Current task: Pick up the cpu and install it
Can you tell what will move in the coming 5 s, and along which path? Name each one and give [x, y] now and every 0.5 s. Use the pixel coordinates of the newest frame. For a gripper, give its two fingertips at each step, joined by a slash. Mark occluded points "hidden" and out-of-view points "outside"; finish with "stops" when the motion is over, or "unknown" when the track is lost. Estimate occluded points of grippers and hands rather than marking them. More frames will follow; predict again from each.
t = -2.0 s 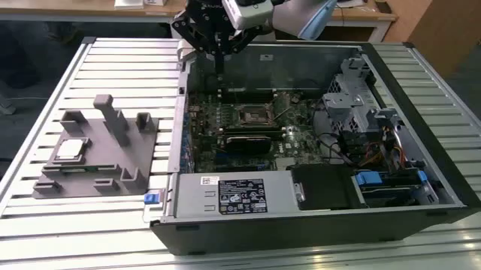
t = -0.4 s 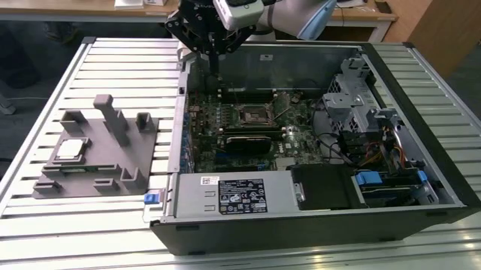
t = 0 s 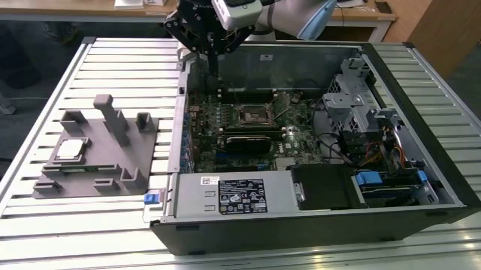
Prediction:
gripper: [215, 78]/[215, 78] [212, 78]/[211, 78] [211, 79]/[211, 79] [210, 79]/[210, 79] [210, 79]/[209, 79] [209, 79]/[208, 79] stops

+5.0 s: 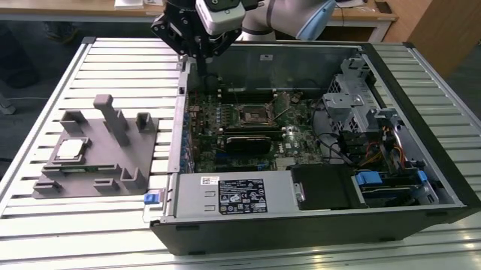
gripper: [205, 80]/[205, 80] [204, 81]/[204, 81] [204, 81]/[203, 81] [202, 81]/[202, 81] [202, 81]/[201, 81] [201, 82]/[200, 82] [198, 82]/[198, 82] [195, 82]/[194, 82] [190, 83]/[189, 83] [186, 83]/[186, 83] [184, 83]/[183, 83]

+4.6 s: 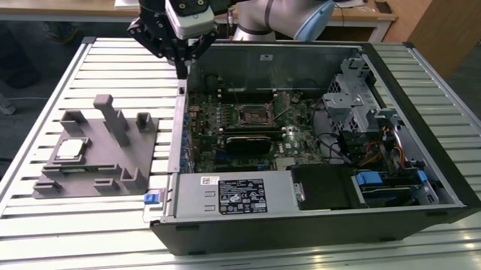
gripper: [186, 83]/[186, 83] [183, 83]/[183, 83] [181, 84]/[180, 84] [178, 84]/[178, 84] [176, 85]/[175, 85] [173, 85]/[172, 85] [166, 85]/[166, 85] [157, 86]/[157, 86] [151, 86]/[151, 86] [141, 85]/[141, 85] [131, 84]/[130, 84]

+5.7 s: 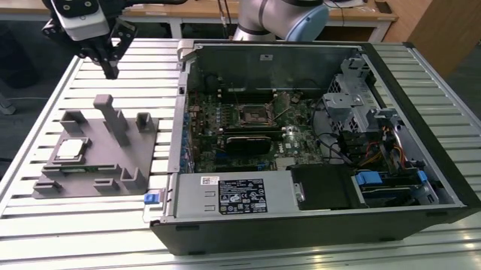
gripper: [118, 84]/[117, 84] [108, 83]/[108, 83] [96, 84]/[96, 84] [85, 85]/[85, 85] [78, 87]/[78, 87] [72, 89]/[72, 89] [66, 90]/[66, 90] [59, 90]/[59, 90] [49, 91]/[48, 91] [42, 91]/[42, 91] [41, 92]/[41, 92]

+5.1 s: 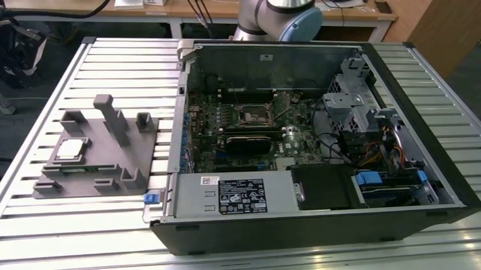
gripper: [42, 92]/[41, 92] [42, 94]/[41, 94] [42, 96]/[42, 96] [43, 98]/[42, 98] [44, 101]/[44, 101] [50, 111]/[50, 111] [55, 117]/[47, 116] [62, 120]/[43, 120] [68, 123]/[41, 122] [73, 125]/[39, 124] [75, 128]/[41, 127]

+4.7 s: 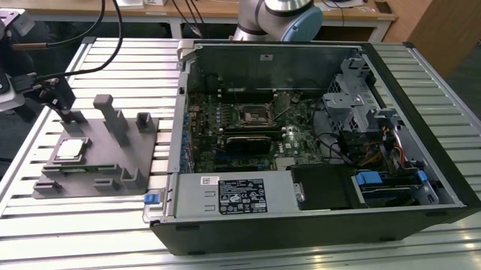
gripper: [74, 126]/[40, 125] [76, 129]/[42, 128] [77, 131]/[44, 130] [79, 134]/[46, 132] [80, 137]/[47, 135] [82, 139]/[50, 138] [82, 142]/[51, 140] [83, 144]/[52, 143] [84, 146]/[53, 145] [86, 149]/[55, 147] [87, 151]/[57, 149]

